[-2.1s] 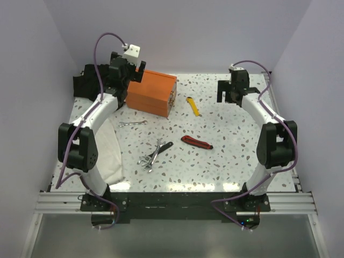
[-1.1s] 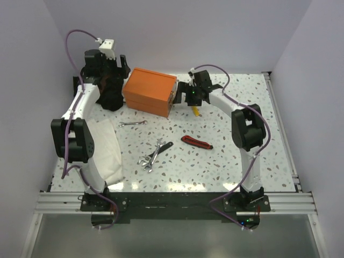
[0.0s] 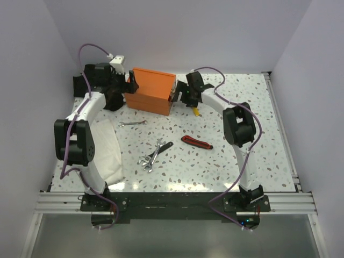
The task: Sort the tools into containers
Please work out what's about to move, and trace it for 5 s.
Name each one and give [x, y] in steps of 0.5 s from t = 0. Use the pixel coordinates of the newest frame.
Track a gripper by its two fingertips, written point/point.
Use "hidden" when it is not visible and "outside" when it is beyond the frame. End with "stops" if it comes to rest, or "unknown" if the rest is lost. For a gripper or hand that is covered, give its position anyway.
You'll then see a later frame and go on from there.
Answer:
clear plastic drawer: [162, 97] [177, 100] [184, 102] stops
yellow utility knife: [193, 106] [195, 107] [200, 108] stops
large silver wrench: [154, 155] [154, 155] [154, 155] [154, 155] [154, 155] [154, 156] [154, 156] [162, 144] [174, 120] [189, 97] [195, 96]
black-handled adjustable wrench: [156, 153] [156, 153] [156, 153] [156, 153] [156, 153] [156, 153] [156, 153] [160, 154] [166, 157] stops
robot's left gripper: [123, 84]/[138, 86] [124, 87]/[139, 89] [125, 81]/[140, 82] [112, 66]/[129, 68] [102, 89]/[119, 88] [94, 93]/[113, 92] [94, 100]/[111, 98] [95, 99]/[112, 97] [99, 84]/[115, 83] [105, 86]/[120, 84] [107, 84]/[122, 82]
robot's right gripper: [174, 101]/[187, 105] [191, 104]/[205, 108] [197, 104]/[214, 104] [173, 125]/[176, 110] [166, 146]/[158, 134] [164, 154]/[155, 145] [159, 153]/[157, 151] [164, 153]/[163, 152] [176, 120]/[176, 119] [193, 96]/[194, 96] [201, 95]/[201, 95]

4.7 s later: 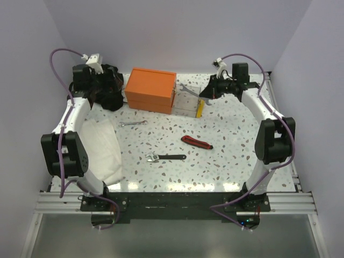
large silver wrench: [195, 94] [196, 99] [188, 95] [183, 100] [183, 103] stops
black-handled adjustable wrench: [166, 157] [166, 157] [166, 157] [166, 157] [166, 157] [166, 157] [166, 157] [166, 157] [171, 157] [175, 160] [176, 160]
robot's left gripper: [107, 84]/[122, 83] [107, 84]/[122, 82] [109, 89]/[124, 87] [111, 86]/[127, 86] [127, 90]/[142, 100] [143, 139]/[146, 156] [144, 141]/[147, 156] [146, 144]/[148, 157] [154, 149]/[154, 151] [158, 154]/[159, 155] [159, 153]/[159, 153]
robot's right gripper: [199, 95]/[200, 95] [199, 99]/[200, 99] [191, 95]/[191, 95] [183, 100]/[184, 101] [194, 92]/[199, 92] [188, 130]/[194, 122] [191, 136]/[197, 128] [191, 138]/[196, 130] [178, 156]/[180, 146] [175, 163]/[175, 151] [174, 169]/[173, 158]

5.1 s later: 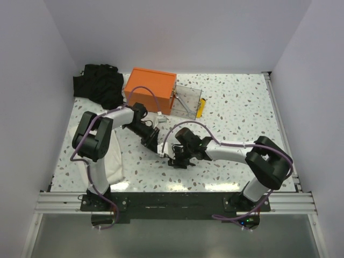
black-handled adjustable wrench: [176, 160] [183, 144] [193, 97] [189, 96] [186, 101] [185, 104] stops
small silver wrench: hidden [133, 124] [133, 124] [133, 124] [133, 124] [133, 124] [133, 124] [133, 128] [133, 133] [140, 146] [144, 151]
robot's left gripper: [159, 153]/[160, 153] [148, 124]/[152, 128] [138, 103]/[145, 108] [131, 107]/[139, 112] [130, 109]/[137, 113] [125, 120]/[132, 128] [123, 124]/[128, 133] [125, 121]/[128, 127] [126, 132]/[127, 133] [133, 147]/[133, 148] [138, 151]/[138, 152]
robot's right gripper: [174, 167]/[173, 160] [180, 152]/[180, 151] [190, 100]/[190, 99] [185, 102]/[185, 101] [182, 98]/[185, 97] [185, 97]/[193, 94] [193, 121]/[199, 116] [194, 128]/[199, 122] [180, 144]/[183, 137] [164, 152]/[164, 144] [155, 161]/[154, 151]

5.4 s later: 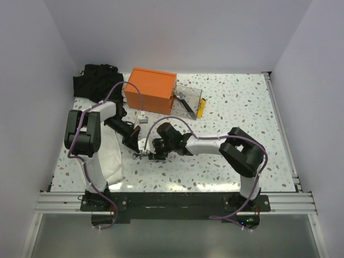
small silver wrench: [147, 154] [147, 154] [147, 154] [147, 154] [149, 152] [155, 146] [164, 137] [180, 136] [196, 134] stops
red and black utility knife: hidden hidden hidden hidden [197, 142] [197, 142] [197, 143] [198, 147] [199, 150] stops
robot's left gripper: [140, 151]/[140, 151] [137, 146]/[138, 149] [136, 142]/[138, 149] [144, 146]/[145, 153] [145, 150]/[145, 152] [149, 152]/[149, 153] [159, 134]/[160, 134] [183, 102]/[183, 102] [191, 97]/[191, 97] [170, 87]/[175, 92] [142, 92]/[148, 96]
robot's right gripper: [151, 159]/[150, 151] [151, 160]/[149, 152] [163, 150]/[164, 140] [179, 148]/[182, 140] [179, 147]/[183, 139] [179, 147]/[182, 139] [203, 120]/[210, 116] [220, 115]/[227, 114] [220, 118]/[229, 117] [198, 132]/[206, 129] [194, 132]/[201, 131]

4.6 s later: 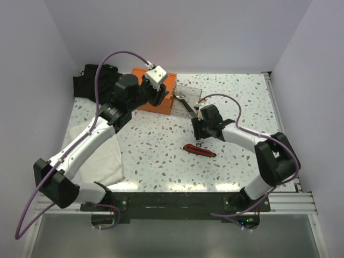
small silver wrench: [197, 134] [197, 134] [197, 134] [201, 142] [205, 144] [205, 143] [170, 146] [160, 154] stops
red and black utility knife: [199, 150] [199, 150] [199, 150] [201, 159] stops
robot's left gripper: [162, 85]/[168, 91] [140, 93]/[147, 97] [135, 90]/[142, 94] [136, 89]/[143, 93] [144, 92]/[152, 98] [151, 99]/[158, 107] [142, 115]/[148, 124] [142, 139]/[143, 150] [151, 147]/[149, 156] [155, 149]/[153, 154] [156, 151]/[156, 152]
robot's right gripper: [195, 135]/[203, 133] [193, 133]/[199, 131] [195, 133]/[197, 133] [196, 140]/[197, 140] [195, 134]/[202, 132] [202, 143]/[208, 142] [171, 143]/[172, 142] [170, 151]/[174, 147] [188, 147]/[193, 143] [201, 136]/[208, 134] [197, 144]/[201, 139]

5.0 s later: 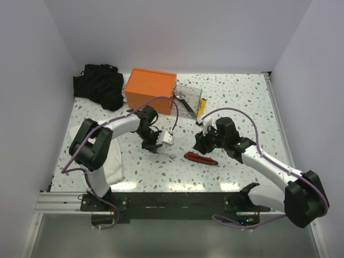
clear plastic drawer: [187, 102] [187, 102] [187, 102] [187, 102] [187, 102] [187, 102] [187, 102] [187, 102] [187, 102] [187, 102] [177, 100]
large silver wrench: [184, 105] [184, 105] [184, 105] [184, 105] [184, 105] [184, 105] [184, 105] [184, 105] [184, 105] [184, 105] [175, 105]
black-handled adjustable wrench: [185, 104] [185, 104] [185, 104] [185, 104] [185, 104] [185, 104] [185, 104] [185, 104] [185, 104] [185, 104] [176, 103]
small silver wrench: [163, 154] [165, 155] [163, 160] [163, 162] [170, 147] [186, 109] [190, 94] [187, 104] [184, 110] [184, 110] [174, 109]
robot's left gripper: [157, 151]/[156, 153] [158, 153]/[158, 154] [157, 158]/[157, 159] [159, 158]/[159, 159] [165, 134]/[165, 137] [149, 97]/[153, 101] [147, 99]/[151, 103] [142, 89]/[146, 94] [115, 74]/[123, 78] [114, 75]/[114, 75] [128, 82]/[128, 82]
robot's right gripper: [193, 147]/[198, 142] [176, 162]/[178, 152] [173, 165]/[173, 154] [173, 167]/[173, 159] [176, 160]/[176, 160] [188, 113]/[188, 113] [196, 102]/[197, 101] [192, 109]/[194, 108] [201, 94]/[206, 93] [206, 103]/[206, 103] [196, 102]/[196, 102]

